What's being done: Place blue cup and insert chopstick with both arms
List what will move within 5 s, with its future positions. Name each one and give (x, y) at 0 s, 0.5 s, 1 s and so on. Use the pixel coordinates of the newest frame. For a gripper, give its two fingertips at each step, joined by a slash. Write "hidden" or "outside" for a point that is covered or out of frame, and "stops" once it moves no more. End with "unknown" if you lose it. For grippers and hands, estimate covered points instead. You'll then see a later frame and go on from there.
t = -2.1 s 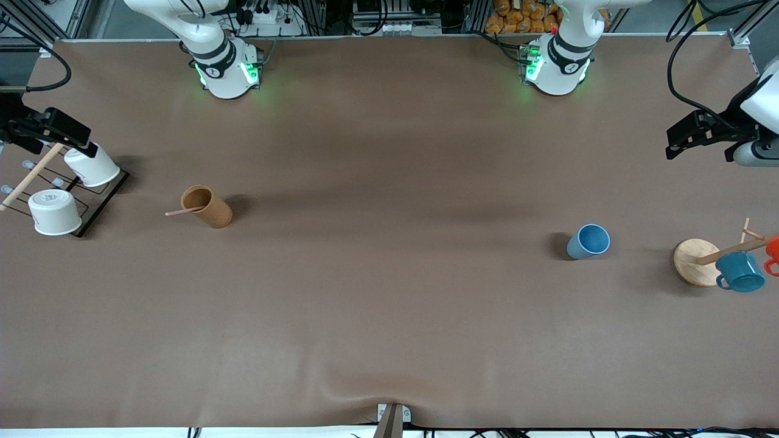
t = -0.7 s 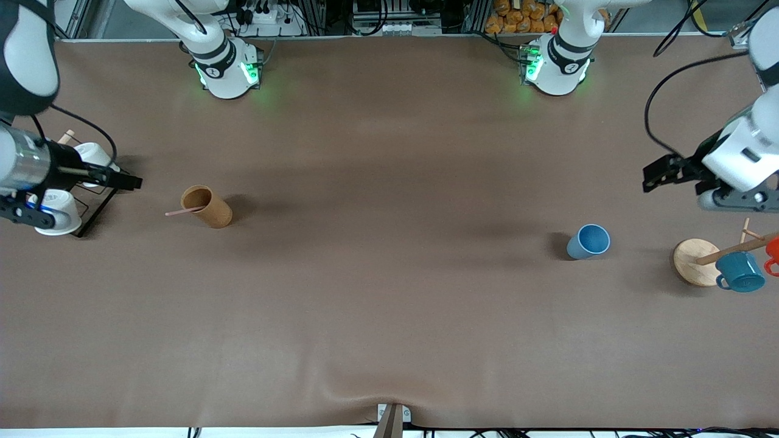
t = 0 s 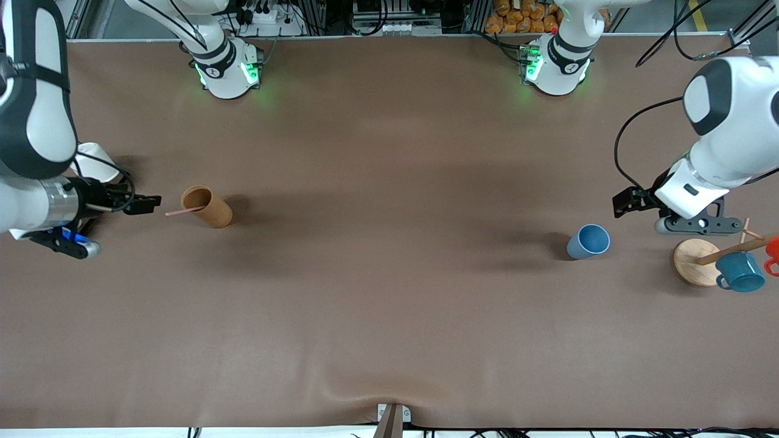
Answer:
blue cup: (588, 242) (588, 242) (588, 242) (588, 242) (585, 244) (555, 236) (512, 223) (469, 211) (437, 204) (405, 197) (382, 192)
pink chopstick: (190, 211) (190, 211) (190, 211) (190, 211) (190, 211) (190, 210) (191, 209) (190, 207) (180, 203) (170, 198) (172, 193)
robot's left gripper: (617, 215)/(658, 216) (603, 230)/(641, 230) (596, 244)/(629, 243) (597, 244)/(618, 244) (602, 244)/(604, 244) (580, 243)/(582, 243) (535, 229)/(537, 229) (479, 207)/(481, 207) (431, 193)/(433, 193) (397, 186)/(399, 185) (386, 189)/(399, 186)
robot's right gripper: (126, 189)/(158, 200) (138, 201)/(161, 210) (147, 210)/(165, 217) (157, 216)/(170, 222) (162, 215)/(173, 220) (166, 215)/(172, 218) (167, 215)/(171, 216) (164, 211)/(167, 213) (150, 204)/(154, 205) (129, 190)/(133, 191) (134, 186)/(138, 187)

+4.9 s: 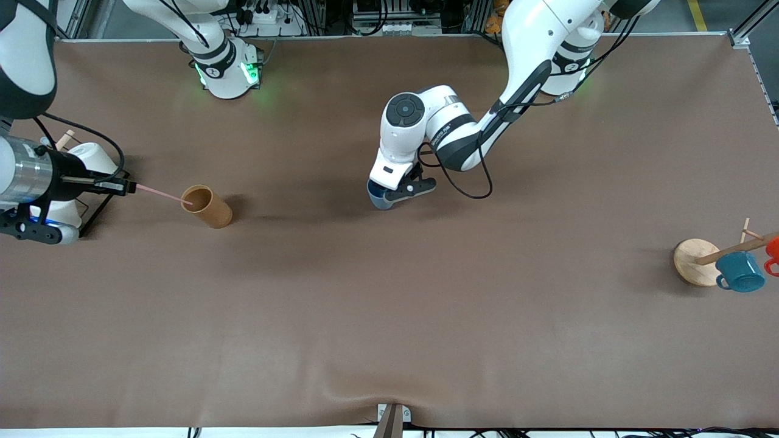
pink chopstick: (163, 195) (193, 190) (274, 177) (327, 191) (355, 185) (361, 188) (368, 191) stops
robot's left gripper: (390, 188)/(396, 186) (380, 193)/(409, 183) (418, 206)/(456, 191) (496, 219)/(540, 209) (563, 216)/(610, 208) (610, 207)/(661, 203) (652, 193)/(705, 191) (662, 180)/(714, 178) (662, 171)/(714, 170) (655, 171)/(706, 170) (651, 171)/(701, 170)
robot's right gripper: (129, 186)/(133, 187) (164, 180)/(168, 182) (247, 166)/(250, 169) (303, 182)/(305, 185) (333, 174)/(336, 177) (356, 174)/(359, 177) (349, 170)/(365, 189) (271, 161)/(296, 194) (191, 164)/(223, 192) (104, 159)/(148, 172) (52, 138)/(103, 142)

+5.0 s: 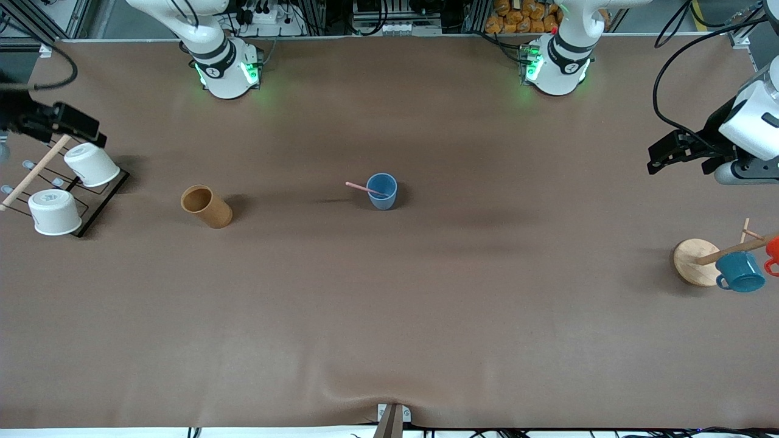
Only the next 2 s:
robot's left gripper: (651, 171)/(701, 170) (651, 171)/(701, 170) (652, 171)/(702, 170) (657, 161)/(708, 160) (658, 156)/(709, 156)

